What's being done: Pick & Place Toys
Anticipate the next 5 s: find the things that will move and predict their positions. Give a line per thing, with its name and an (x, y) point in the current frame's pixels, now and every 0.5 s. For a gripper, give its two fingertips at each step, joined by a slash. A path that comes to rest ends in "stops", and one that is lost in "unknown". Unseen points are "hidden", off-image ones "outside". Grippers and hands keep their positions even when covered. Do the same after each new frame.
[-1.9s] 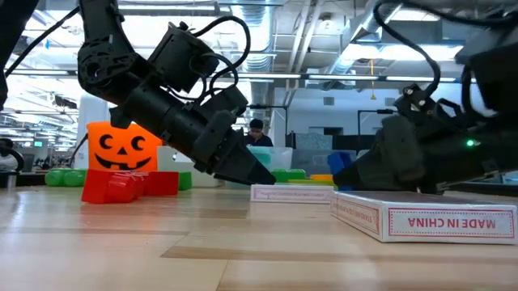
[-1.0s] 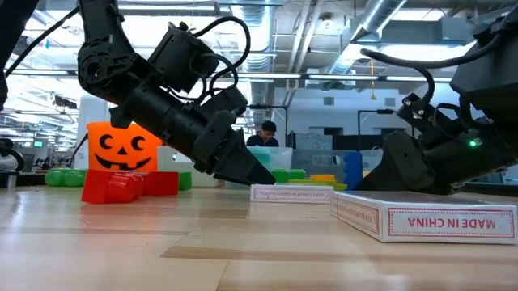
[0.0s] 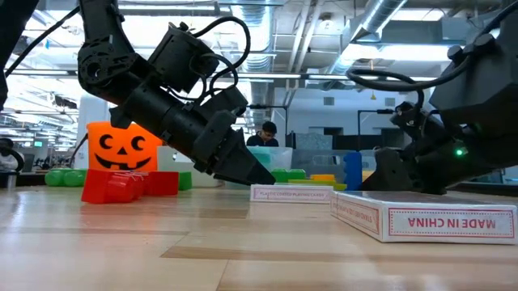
blue toy block: (353, 171) (353, 171) (352, 171) (352, 171) (350, 160) hidden hidden hidden hidden hidden hidden
robot's right gripper: (359, 199)/(381, 195) (350, 195)/(372, 190) (337, 186)/(360, 184) (331, 186)/(348, 187) (334, 174)/(344, 176) (349, 91)/(360, 93) (359, 116)/(370, 117) (344, 129)/(368, 136) (340, 117)/(361, 134) (343, 154)/(368, 166) (322, 170)/(348, 182)

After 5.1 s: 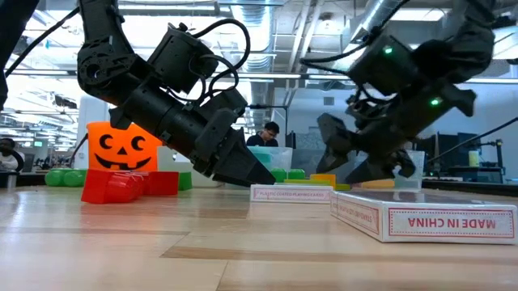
small flat yellow piece: (339, 187) (339, 187) (339, 187) (339, 187) (339, 187) (339, 187) (339, 187) (340, 185) (350, 154) (369, 118) (387, 140)
robot's right gripper: (317, 173)/(344, 183) (300, 162)/(328, 163) (318, 165)/(348, 166) (321, 177)/(350, 178) (321, 184)/(351, 185) (323, 188)/(351, 190) (328, 189)/(341, 190) (331, 191)/(347, 192) (341, 157)/(356, 156) (375, 106)/(390, 103) (379, 108)/(395, 101)

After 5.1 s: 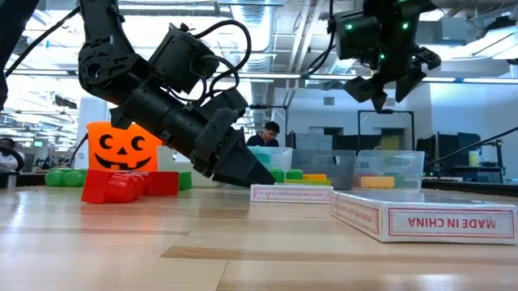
playing card box: (292, 193) (293, 193) (295, 194) (296, 194) (294, 195) (283, 194) (274, 193) (274, 193) (274, 193) (280, 192) (296, 171)
robot's left gripper: (261, 191)/(269, 188) (260, 192)/(269, 187) (271, 183)/(276, 166) (284, 152)/(286, 162) (259, 181)/(266, 195) (261, 144)/(272, 147) (245, 148)/(249, 157) (248, 156)/(249, 164) (251, 183)/(247, 198) (255, 185)/(255, 198) (266, 176)/(269, 178)
robot's right gripper: (376, 110)/(394, 102) (349, 95)/(374, 84) (377, 27)/(395, 41) (387, 51)/(396, 72) (371, 82)/(387, 102) (369, 83)/(386, 102) (369, 82)/(386, 102) (369, 82)/(386, 102) (363, 86)/(382, 105) (363, 86)/(382, 105) (362, 83)/(380, 104)

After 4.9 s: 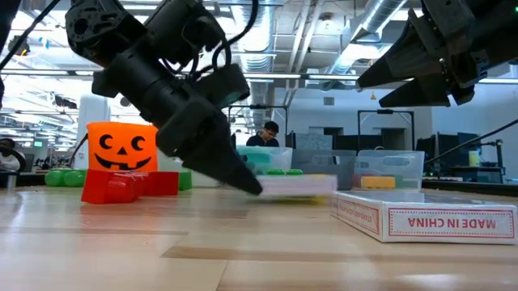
playing card box: (294, 185) (292, 114) (237, 63) (198, 100) (205, 110) (252, 92) (298, 101) (303, 142) hidden hidden hidden
robot's left gripper: (259, 183)/(260, 188) (269, 107)/(278, 99) (210, 63)/(224, 64) (180, 98)/(200, 101) (179, 111)/(198, 114) (233, 97)/(248, 91) (278, 104)/(294, 100) (280, 103)/(299, 100) (283, 111)/(300, 105) (281, 90)/(282, 77) (262, 138)/(275, 136)

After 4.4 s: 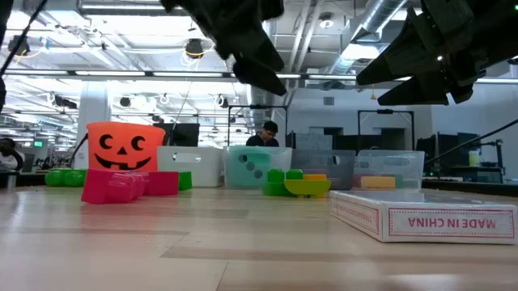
green toy block: (283, 183) (284, 183) (284, 183) (284, 183) (287, 158) (290, 133) (241, 100) (199, 97) (191, 143) hidden hidden
robot's left gripper: (283, 92)/(281, 69) (270, 124)/(283, 119) (264, 173)/(280, 178) (264, 184)/(282, 190) (268, 192)/(276, 194) (279, 155)/(286, 154) (217, 81)/(224, 82) (190, 93)/(197, 96) (188, 110)/(200, 113) (202, 117)/(201, 109) (163, 139)/(147, 137)
robot's right gripper: (360, 81)/(379, 102) (359, 80)/(378, 102) (357, 83)/(377, 104) (358, 83)/(377, 104) (358, 84)/(377, 104) (359, 87)/(378, 106) (364, 100)/(383, 119) (361, 95)/(380, 116) stops

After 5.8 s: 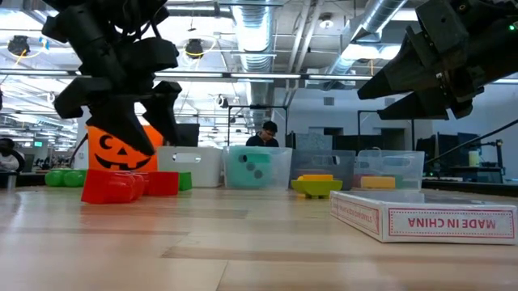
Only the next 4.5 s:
red toy block: (152, 184) (156, 184) (160, 184) (165, 183) (172, 183) (179, 183) (182, 182) (183, 182) (184, 181) (188, 180)
robot's left gripper: (179, 144)/(155, 154) (166, 154)/(139, 166) (159, 162)/(131, 171) (178, 179)/(151, 191) (187, 173)/(163, 186) (187, 169)/(167, 184) (200, 159)/(181, 177) (210, 159)/(198, 168) (203, 166)/(193, 168) (203, 172)/(196, 172)

